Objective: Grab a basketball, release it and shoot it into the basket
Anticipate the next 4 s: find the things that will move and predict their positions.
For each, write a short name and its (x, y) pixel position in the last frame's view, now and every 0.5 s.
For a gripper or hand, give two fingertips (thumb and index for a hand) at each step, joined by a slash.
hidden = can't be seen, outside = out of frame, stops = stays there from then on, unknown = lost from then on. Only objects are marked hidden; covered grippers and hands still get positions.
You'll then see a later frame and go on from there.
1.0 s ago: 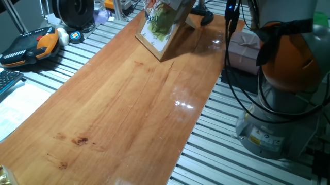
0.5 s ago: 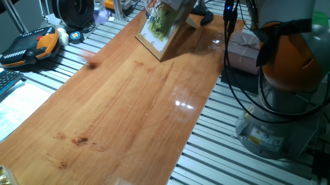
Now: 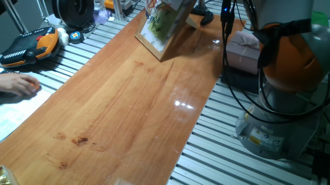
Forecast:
small orange basketball: (32, 84) (26, 91) (25, 92) (37, 92) (66, 93) (95, 93) (103, 96) (98, 99) (94, 100)
human hand: (29, 80)/(37, 85) (22, 86)/(29, 91) (20, 87)/(27, 92) (31, 88)/(39, 93) (60, 88)/(67, 91) (88, 89)/(95, 90) outside outside outside
gripper: outside outside outside (131, 13)/(131, 13) (134, 28)/(134, 28) (135, 33)/(135, 33) (135, 35)/(135, 35) stops

